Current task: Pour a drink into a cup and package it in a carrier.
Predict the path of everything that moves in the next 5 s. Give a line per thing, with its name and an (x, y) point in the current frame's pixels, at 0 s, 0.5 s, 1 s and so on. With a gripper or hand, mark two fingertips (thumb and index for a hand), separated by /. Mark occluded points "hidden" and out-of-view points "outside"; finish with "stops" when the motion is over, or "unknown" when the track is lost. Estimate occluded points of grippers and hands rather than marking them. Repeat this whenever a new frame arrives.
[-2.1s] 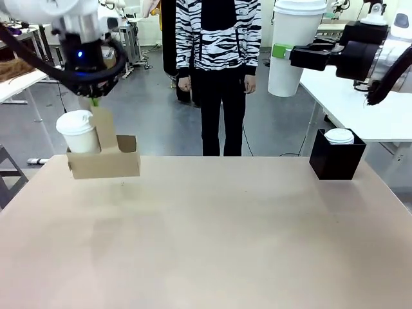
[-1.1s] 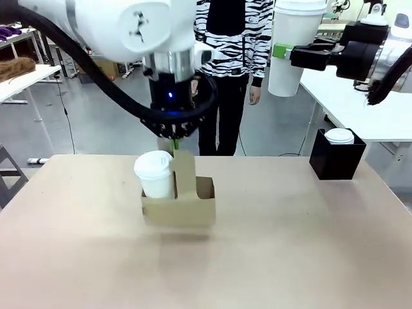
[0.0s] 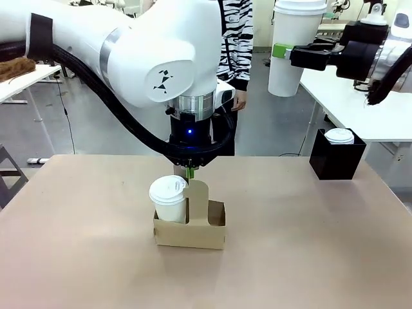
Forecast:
white lidded paper cup: (294, 46) (289, 51) (257, 104) (234, 142) (231, 149) (221, 162) (216, 175) (214, 185) (212, 194) (211, 201) (212, 204)
hand on the left: outside outside (190, 119)/(186, 119) (183, 128)/(179, 129) (176, 136)/(173, 137) (190, 140)/(185, 142) (191, 147)/(187, 149) (178, 158)/(173, 160) (177, 162)/(172, 165) (184, 159)/(179, 162) (194, 154)/(189, 157)
hand on the right: (233, 108)/(236, 110) (252, 116)/(256, 117) (259, 118)/(263, 120) (259, 124)/(263, 127) (259, 132)/(262, 135) (268, 135)/(271, 138) (271, 142)/(274, 145) (256, 144)/(259, 147) (258, 147)/(263, 150) (266, 153)/(271, 155) (274, 153)/(278, 155)
robot's left gripper: (193, 175)/(192, 175) (199, 170)/(187, 169) (165, 141)/(135, 130) (121, 139)/(95, 120) (118, 143)/(92, 122) (90, 166)/(77, 137) (94, 166)/(82, 138) stops
robot's right gripper: (286, 44)/(274, 49) (284, 46)/(273, 52) (245, 106)/(241, 114) (226, 136)/(227, 148) (223, 140)/(225, 153) (207, 158)/(214, 174) (202, 171)/(211, 187) (200, 181)/(210, 197) (198, 191)/(208, 208) (198, 199)/(210, 215) (208, 188)/(220, 207)

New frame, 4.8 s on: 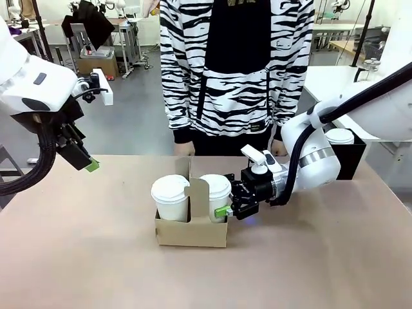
brown cardboard cup carrier: (191, 216) (191, 217) (191, 217) (191, 217) (191, 217) (191, 217) (210, 188) (235, 152) (260, 117) (302, 95) (342, 83)
white lidded paper cup: (173, 203) (171, 205) (171, 205) (171, 205) (171, 205) (171, 205) (194, 177) (222, 143) (251, 108) (301, 87) (350, 76)
white lidded paper cup: (212, 203) (212, 205) (212, 205) (212, 205) (212, 205) (212, 205) (229, 176) (249, 141) (270, 105) hidden hidden
hand on the left: (193, 155)/(189, 158) (194, 153)/(189, 156) (191, 153)/(186, 155) (192, 154)/(187, 156) (195, 153)/(191, 155) (187, 127)/(183, 134) (208, 106)/(203, 114) (237, 88)/(232, 95) (265, 70)/(261, 77) (314, 56)/(310, 62) (358, 48)/(354, 54)
robot's right gripper: (202, 193)/(215, 213) (222, 177)/(232, 196) (252, 163)/(257, 181) (323, 150)/(308, 164) (330, 153)/(312, 163) stops

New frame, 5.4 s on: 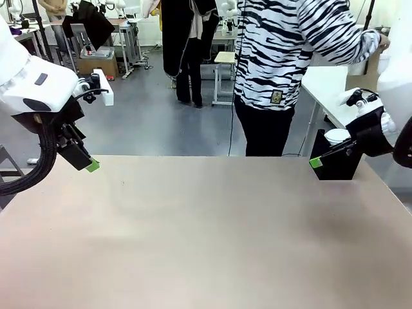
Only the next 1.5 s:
brown cardboard cup carrier: (370, 77) (378, 78) (382, 82) (384, 82)
white lidded paper cup: (356, 70) (366, 75) (372, 79) (375, 80)
hand on the left: (388, 45)/(384, 50) (395, 50)/(392, 56) (383, 65)/(380, 70) (364, 79)/(360, 85)

